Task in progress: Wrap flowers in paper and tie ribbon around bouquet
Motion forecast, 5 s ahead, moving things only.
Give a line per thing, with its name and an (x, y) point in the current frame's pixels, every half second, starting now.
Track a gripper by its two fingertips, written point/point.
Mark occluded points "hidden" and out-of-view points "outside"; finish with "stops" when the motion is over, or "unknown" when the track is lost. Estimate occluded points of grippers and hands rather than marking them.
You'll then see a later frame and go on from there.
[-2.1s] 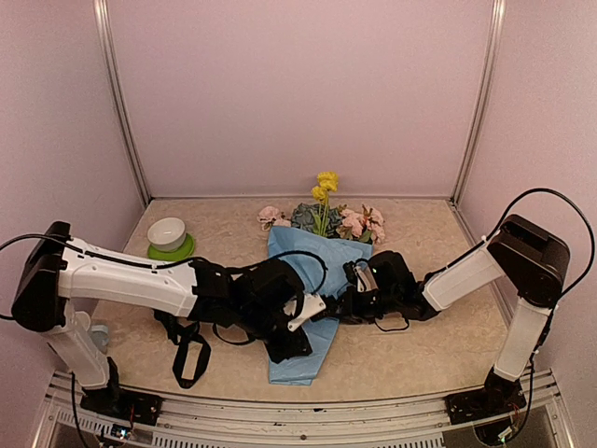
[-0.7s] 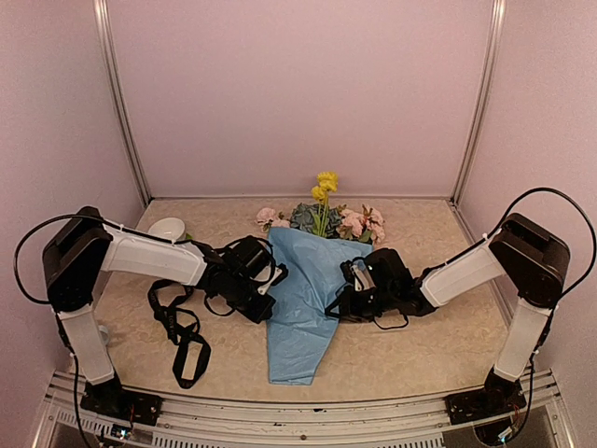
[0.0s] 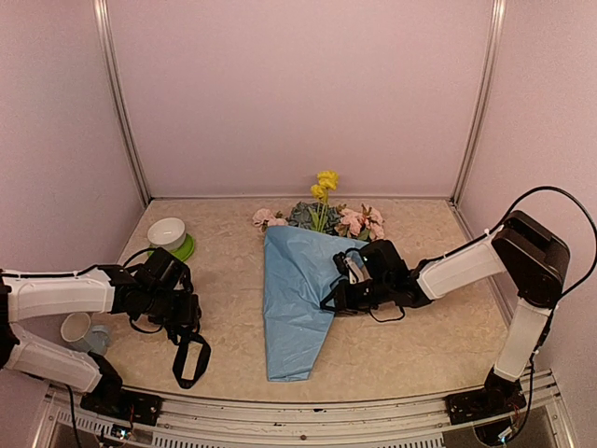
flower bouquet in blue paper: (312, 273) (312, 273) (312, 273) (312, 272) (316, 267) (324, 259) (324, 258) (325, 257) stops
black printed ribbon: (183, 333) (191, 303) (200, 273) (218, 270) (248, 328) (267, 365) (266, 362) (264, 359) (289, 370) (302, 372) (308, 370)
robot's left gripper: (177, 313)/(200, 313) (198, 318)/(210, 317) (208, 217)/(208, 217) (216, 180)/(217, 180) (273, 298)/(273, 298) (271, 306)/(284, 340) (231, 289)/(253, 296) (271, 281)/(271, 282) (403, 332)/(403, 333) (411, 338)/(411, 339) (399, 303)/(396, 353)
robot's right gripper: (321, 306)/(321, 306) (321, 307)/(321, 307) (322, 308)/(322, 308) (320, 305)/(321, 305) (337, 290)/(337, 290) (353, 275)/(353, 275) (353, 277)/(353, 277) (348, 271)/(348, 271) (340, 257)/(340, 257) stops

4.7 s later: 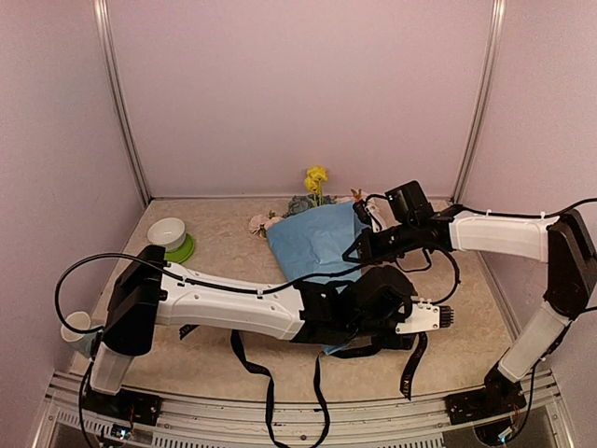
flower bouquet in blue paper: (322, 253) (322, 254) (322, 258) (323, 261) (323, 261) (320, 266) (316, 272) (318, 274) stops
black printed ribbon: (306, 371) (311, 369) (312, 369) (312, 369) (297, 345) (293, 297) (309, 291) (323, 301) (337, 311) (338, 309) (335, 302)
robot's left gripper: (414, 296)/(414, 334) (395, 288)/(396, 342) (239, 260)/(261, 271) (202, 303)/(222, 305) (228, 251)/(229, 251) (206, 144)/(206, 144) (298, 189)/(298, 189) (316, 296)/(317, 297) (329, 300)/(329, 300) stops
robot's right gripper: (344, 258)/(344, 258) (344, 257)/(344, 257) (348, 266)/(348, 266) (348, 269)/(348, 269) (349, 271)/(349, 271) (345, 274)/(345, 274) (332, 285)/(332, 285) (335, 298)/(335, 298) (347, 297)/(366, 300) (382, 327)/(410, 327) (429, 283)/(429, 283)

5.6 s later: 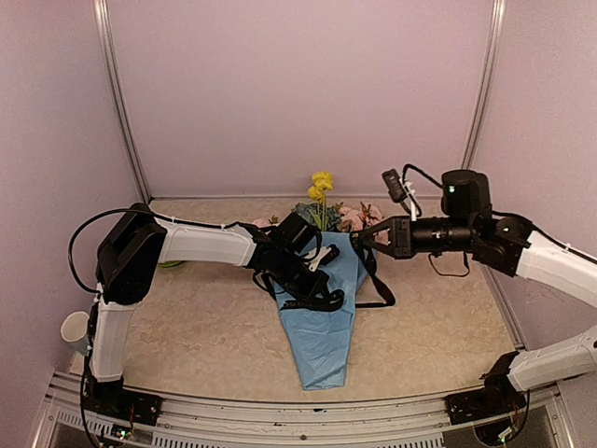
black printed ribbon: (331, 295) (331, 307) (326, 304) (321, 301) (316, 301) (317, 301) (318, 304) (318, 305) (318, 305) (313, 302) (308, 297)
robot's left gripper: (329, 302)/(329, 302) (329, 302)/(329, 302) (320, 309)/(320, 309) (356, 278)/(356, 279) (339, 249)/(339, 249) (352, 263)/(352, 263) (336, 235)/(349, 261) (307, 263)/(318, 273) (315, 288)/(315, 289) (297, 289)/(297, 289) (286, 272)/(287, 272)
robot's right gripper: (359, 237)/(359, 237) (336, 290)/(336, 290) (330, 274)/(330, 274) (325, 279)/(325, 279) (315, 285)/(315, 285) (314, 286)/(317, 287) (315, 288)/(319, 289) (316, 288)/(320, 289) (318, 289)/(322, 290) (323, 285)/(333, 288) (327, 284)/(337, 289)

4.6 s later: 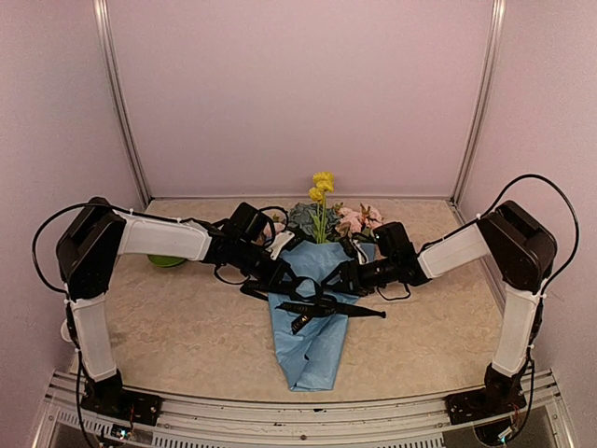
black printed ribbon: (312, 301) (307, 296) (302, 294) (296, 297) (291, 299) (294, 303) (294, 298) (294, 291) (302, 290) stops
robot's left gripper: (297, 283)/(297, 284) (290, 265)/(290, 265) (296, 243)/(296, 243) (260, 242)/(260, 242) (219, 248)/(238, 252) (291, 286)/(302, 307) (291, 299)/(295, 310) (290, 288)/(290, 288) (297, 246)/(299, 248) (292, 291)/(301, 315) (256, 260)/(268, 266)

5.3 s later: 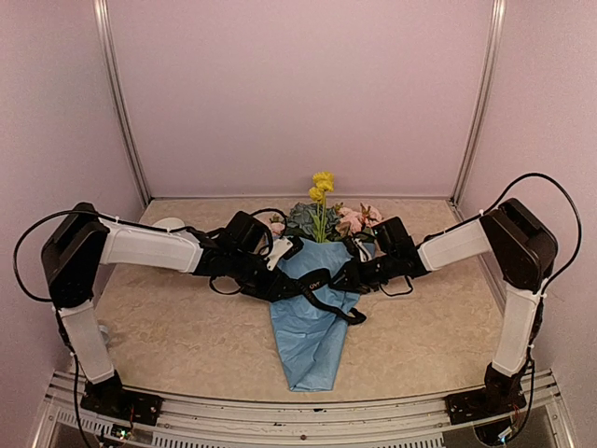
black printed ribbon: (305, 292) (308, 292) (307, 292) (307, 299) (307, 306) stops
robot's left gripper: (286, 285)/(296, 294) (289, 299)/(295, 306) (291, 300)/(295, 305) (291, 294)/(296, 299) (294, 292)/(296, 294) (296, 291)/(296, 292) stops
robot's right gripper: (331, 284)/(337, 287) (322, 274)/(332, 279) (319, 267)/(319, 267) (314, 288)/(314, 288) (311, 333)/(312, 332) (319, 321)/(325, 316) (309, 298)/(320, 292) (310, 300)/(315, 298) (311, 302)/(311, 302) (304, 298)/(312, 296) (306, 326)/(316, 326)

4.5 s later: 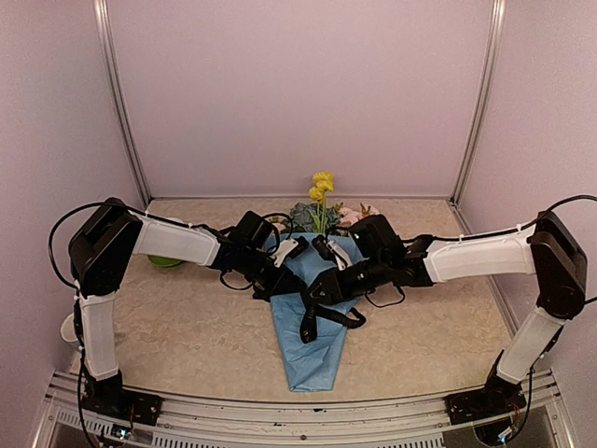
black printed ribbon: (309, 308) (309, 309) (307, 310) (302, 314) (297, 315) (294, 307) (294, 303) (294, 305) (293, 305) (290, 308) (289, 309)
robot's left gripper: (298, 289)/(299, 290) (298, 289)/(299, 290) (298, 289)/(299, 289) (298, 283)/(298, 283) (297, 271)/(297, 271) (300, 276)/(300, 276) (295, 248)/(295, 248) (297, 265)/(297, 266) (296, 273)/(296, 274) (287, 264)/(298, 276) (279, 264)/(291, 277)
robot's right gripper: (305, 298)/(314, 296) (305, 326)/(316, 327) (289, 338)/(289, 338) (296, 350)/(304, 344) (309, 293)/(316, 291) (309, 284)/(315, 284) (306, 288)/(309, 288) (308, 306)/(309, 305) (309, 310)/(308, 309) (306, 302)/(307, 302) (309, 307)/(310, 307)

